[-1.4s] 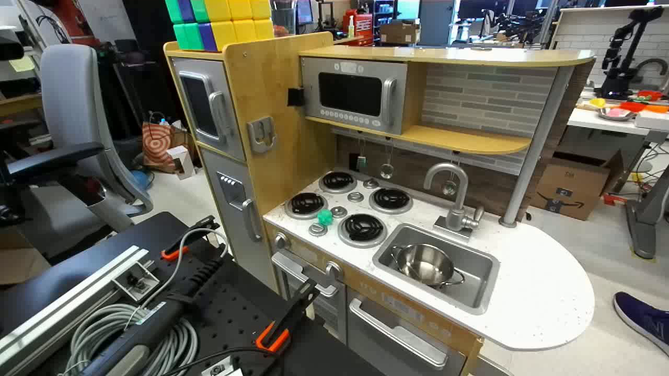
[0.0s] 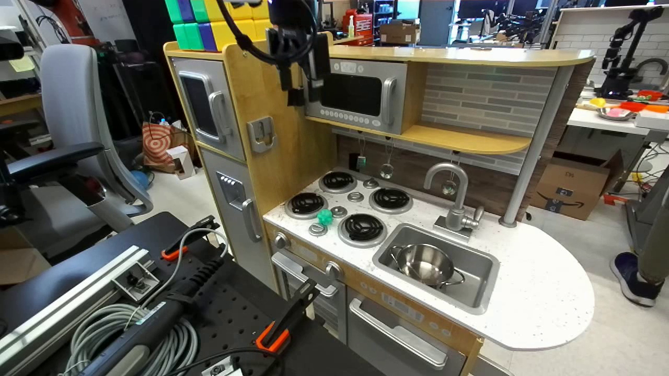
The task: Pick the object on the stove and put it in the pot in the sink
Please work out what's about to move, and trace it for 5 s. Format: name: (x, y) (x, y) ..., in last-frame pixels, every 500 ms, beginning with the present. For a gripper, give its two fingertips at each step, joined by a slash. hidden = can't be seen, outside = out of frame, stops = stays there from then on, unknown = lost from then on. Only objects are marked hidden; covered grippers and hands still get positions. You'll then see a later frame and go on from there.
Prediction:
gripper: (313, 100)/(288, 89) (354, 134)/(329, 125) (356, 140)/(328, 133) (358, 149)/(319, 146) (364, 147)/(320, 148) (363, 147)/(319, 148) (349, 162)/(312, 166) (337, 189)/(303, 194) (338, 199)/(307, 205) (340, 203)/(308, 207) (333, 206)/(302, 204)

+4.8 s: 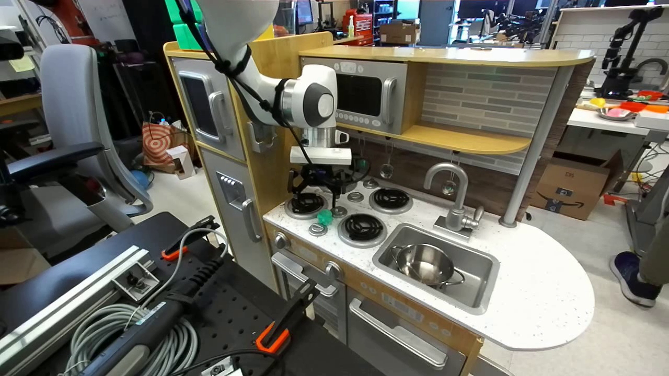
green toy grapes: (325, 217) (325, 217) (325, 217) (325, 217) (325, 217) (325, 217) (336, 220) (377, 232) (410, 242) (422, 247) (429, 255)
gripper: (332, 206)/(301, 206) (339, 206)/(309, 203) (341, 208)/(311, 205) (335, 215)/(305, 212) (336, 216)/(307, 214) (332, 219)/(316, 218) (334, 220)/(320, 219) (379, 215)/(362, 213) (425, 257)/(406, 249) (439, 260)/(421, 249) (437, 259)/(422, 248)

